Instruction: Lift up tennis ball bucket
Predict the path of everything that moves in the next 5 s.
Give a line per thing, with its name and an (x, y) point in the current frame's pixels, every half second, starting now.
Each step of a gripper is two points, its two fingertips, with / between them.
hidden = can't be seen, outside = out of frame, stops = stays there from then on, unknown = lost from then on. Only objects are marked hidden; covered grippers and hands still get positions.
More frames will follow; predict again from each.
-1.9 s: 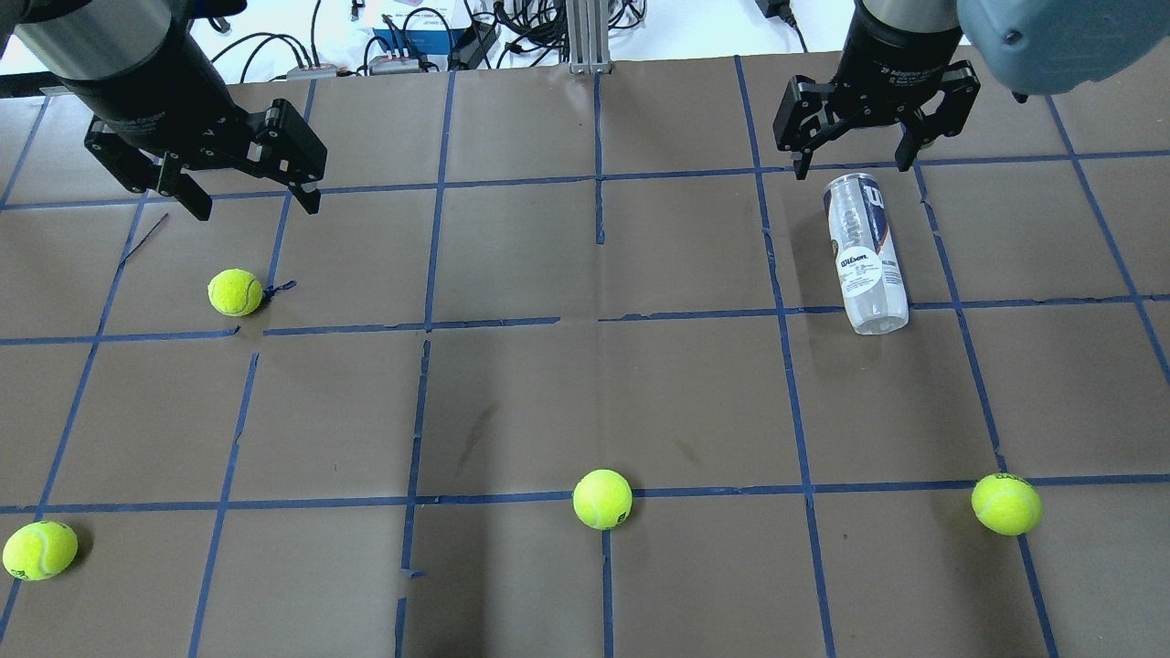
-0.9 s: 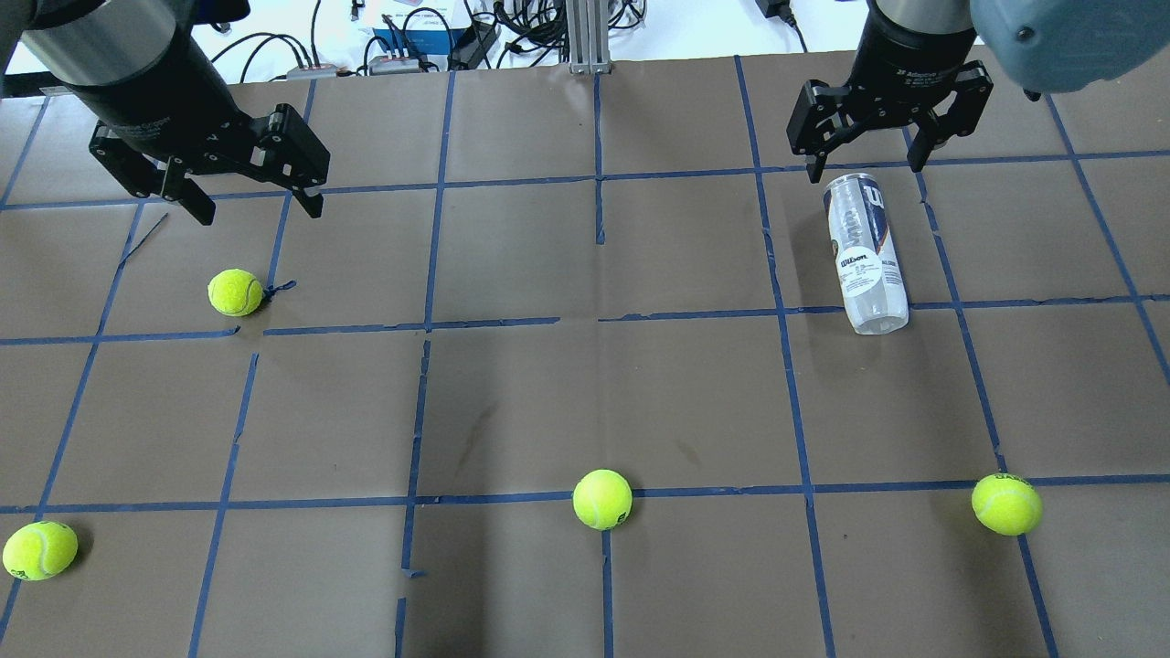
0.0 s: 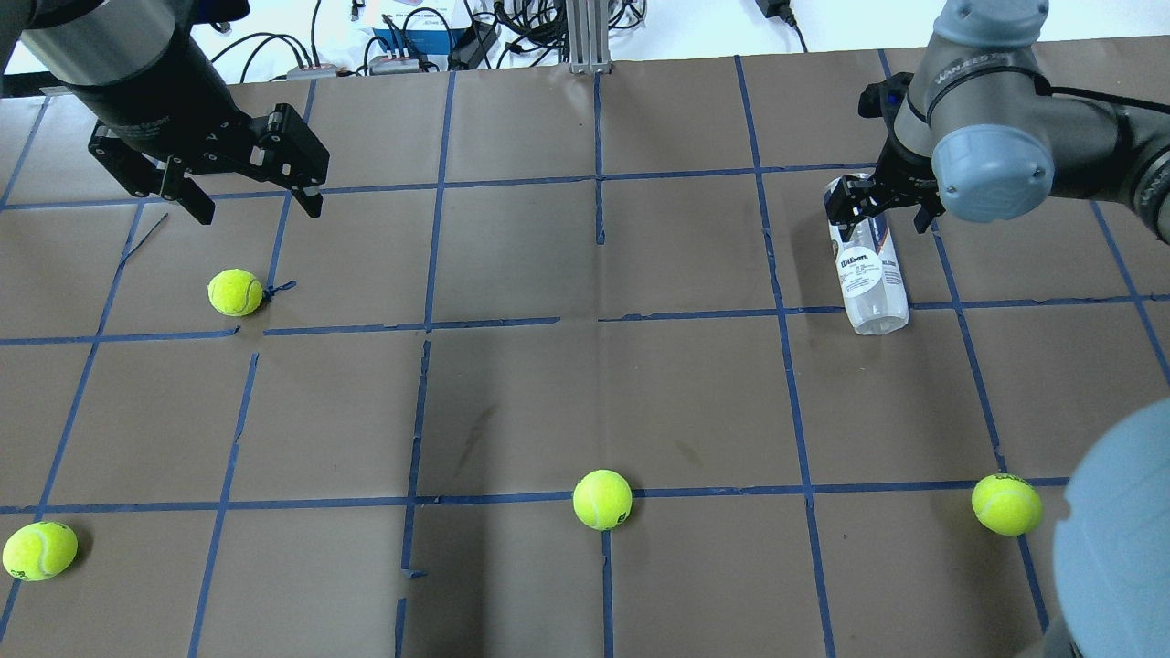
white and navy tennis ball can: (867, 252) (867, 252) (864, 252) (859, 246) (790, 207) (668, 198) (606, 213) (599, 219) (587, 222) stops
robot's left gripper: (216, 216)/(315, 210) (214, 216)/(314, 210) (214, 216)/(313, 210) (214, 216)/(313, 209) (214, 215)/(314, 208) (214, 215)/(313, 208) (213, 215)/(312, 208) (213, 213)/(312, 206) (212, 211)/(310, 204) (231, 198)/(317, 178) (334, 158)/(395, 129)
robot's right gripper: (847, 233)/(917, 226) (836, 243)/(900, 236) (832, 248)/(891, 243) (840, 243)/(878, 237) (776, 209)/(807, 192) (644, 200)/(664, 168) (598, 226)/(601, 190) (598, 237)/(594, 200) (598, 241)/(591, 185) (608, 173)/(606, 107) (660, 128)/(694, 64)

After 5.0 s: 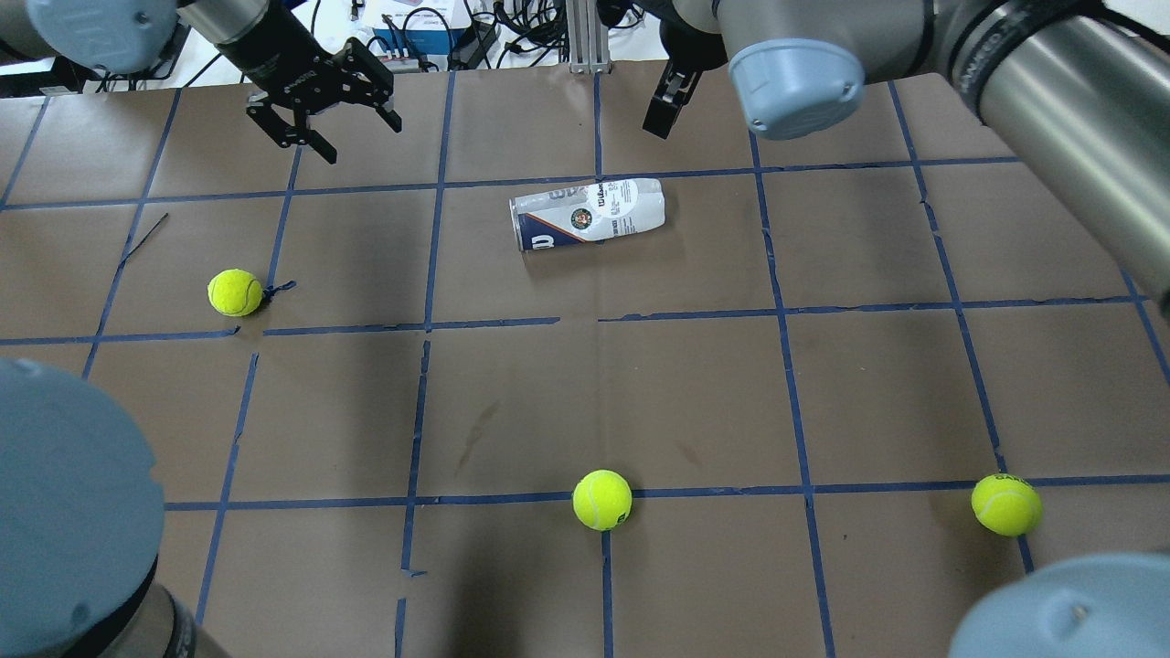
white and navy tennis ball can: (587, 214) (589, 218) (590, 219) (597, 219) (607, 218) (605, 199) (595, 166) (562, 152) (508, 159) (499, 188) (497, 195)
robot's left gripper: (336, 158)/(396, 128) (431, 178)/(474, 144) (505, 198)/(545, 165) (515, 214)/(554, 182) (527, 222)/(561, 192) (559, 207)/(565, 200) (569, 144)/(571, 141) (567, 109)/(571, 107) (521, 139)/(524, 140) (513, 174)/(517, 175) (511, 179)/(518, 182)
robot's right gripper: (662, 128)/(697, 64) (753, 145)/(825, 108) (817, 196)/(903, 178) (819, 213)/(910, 204) (817, 207)/(910, 204) stops

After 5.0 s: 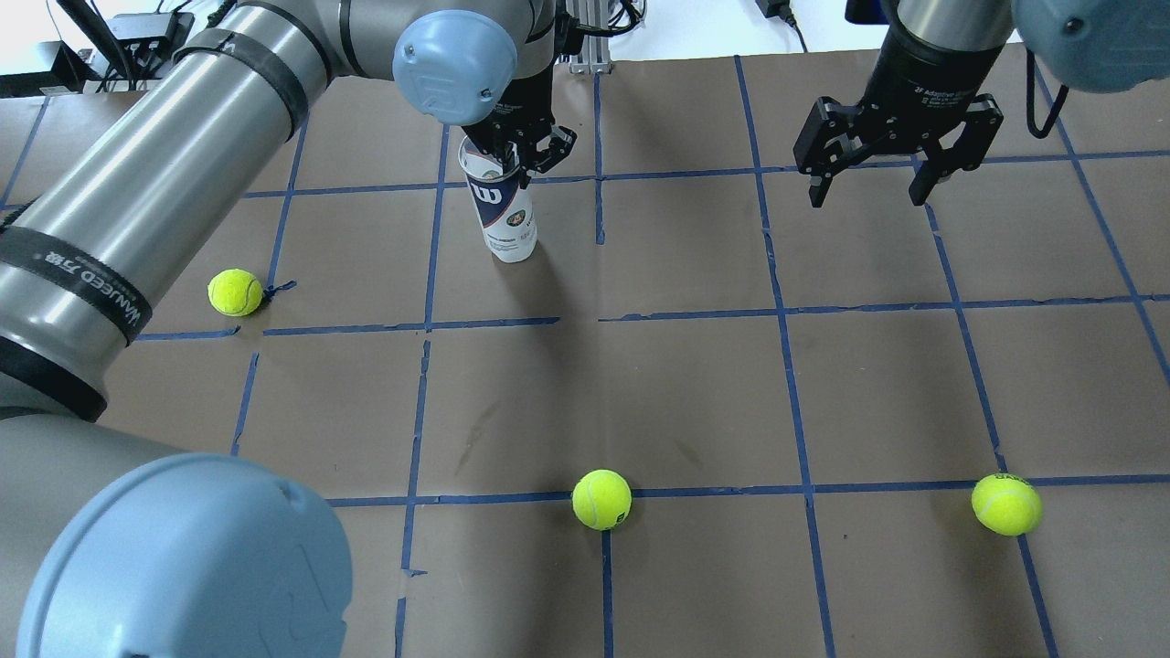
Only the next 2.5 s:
robot's left gripper: (510, 179)/(519, 182) (473, 141)/(526, 157) (315, 105)/(406, 121) (257, 170)/(353, 170) (265, 193)/(360, 191) (265, 196)/(360, 194)

